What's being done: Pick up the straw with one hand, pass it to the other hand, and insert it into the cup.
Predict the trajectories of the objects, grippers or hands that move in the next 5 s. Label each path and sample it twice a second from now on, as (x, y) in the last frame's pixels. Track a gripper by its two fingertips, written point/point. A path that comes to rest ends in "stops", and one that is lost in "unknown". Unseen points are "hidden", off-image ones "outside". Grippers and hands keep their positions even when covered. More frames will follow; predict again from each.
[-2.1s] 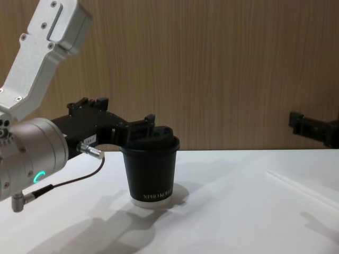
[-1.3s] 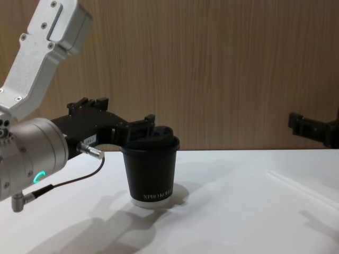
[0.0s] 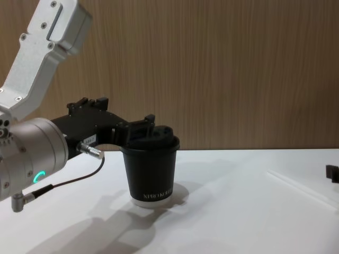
white straw: (317, 196) (317, 196) (317, 196) (317, 196) (317, 196) (317, 197) (317, 199) (316, 198) (311, 165) (296, 89) (273, 28)
left gripper: (104, 103)/(151, 121) (104, 103)/(151, 121) (104, 103)/(151, 121) (104, 103)/(151, 121) (104, 103)/(151, 121) (104, 103)/(151, 121) (104, 103)/(151, 121) (104, 103)/(151, 121) (105, 102)/(152, 119) (106, 100)/(153, 117) (114, 83)/(161, 95)
right gripper: (328, 171)/(338, 171) (331, 182)/(338, 182) (332, 198)/(338, 198) (334, 205)/(338, 205) (336, 212)/(338, 212) (338, 211)/(338, 211) (338, 211)/(338, 210) outside outside (309, 76)/(314, 72) (289, 46)/(295, 42)

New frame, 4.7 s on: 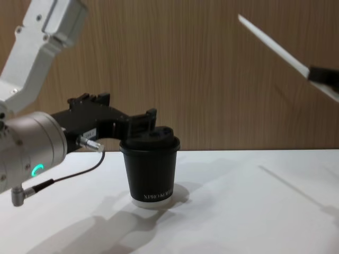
white straw: (290, 58) (261, 8) hidden hidden hidden hidden hidden hidden hidden hidden hidden
left gripper: (106, 99)/(153, 115) (120, 72)/(167, 81) (136, 33)/(182, 28) (138, 18)/(179, 15) (140, 3)/(176, 3) outside outside outside outside outside (180, 0)/(210, 0)
right gripper: (309, 76)/(314, 72) (276, 27)/(282, 23) (263, 12)/(269, 6) (261, 9)/(266, 4) (258, 7)/(263, 1) stops

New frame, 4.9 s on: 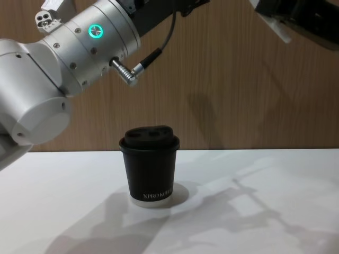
white straw: hidden hidden hidden hidden hidden hidden hidden hidden (173, 5) (158, 14) (138, 25)
right gripper: (257, 6)/(262, 1) (257, 6)/(262, 1) (257, 6)/(262, 1) (257, 6)/(262, 1) (256, 6)/(262, 1) (251, 3)/(267, 0) (245, 1)/(273, 0) (240, 0)/(278, 0) stops

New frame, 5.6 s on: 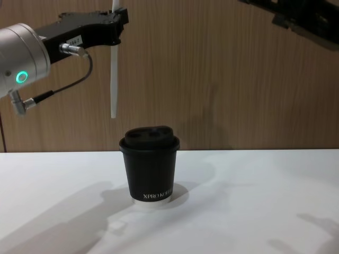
white straw: (114, 39) (117, 43) (123, 45) (129, 47) (134, 52) (136, 58) (137, 66) (137, 74) (137, 86) (136, 119) (132, 127)
left gripper: (114, 16)/(123, 16) (116, 21)/(126, 20) (122, 23)/(131, 23) (128, 26)/(138, 25) (133, 31)/(143, 31) (136, 36)/(145, 36) (137, 44)/(145, 44) (137, 52)/(146, 52) (137, 64)/(146, 64) (129, 72)/(155, 72) (120, 73)/(159, 74)

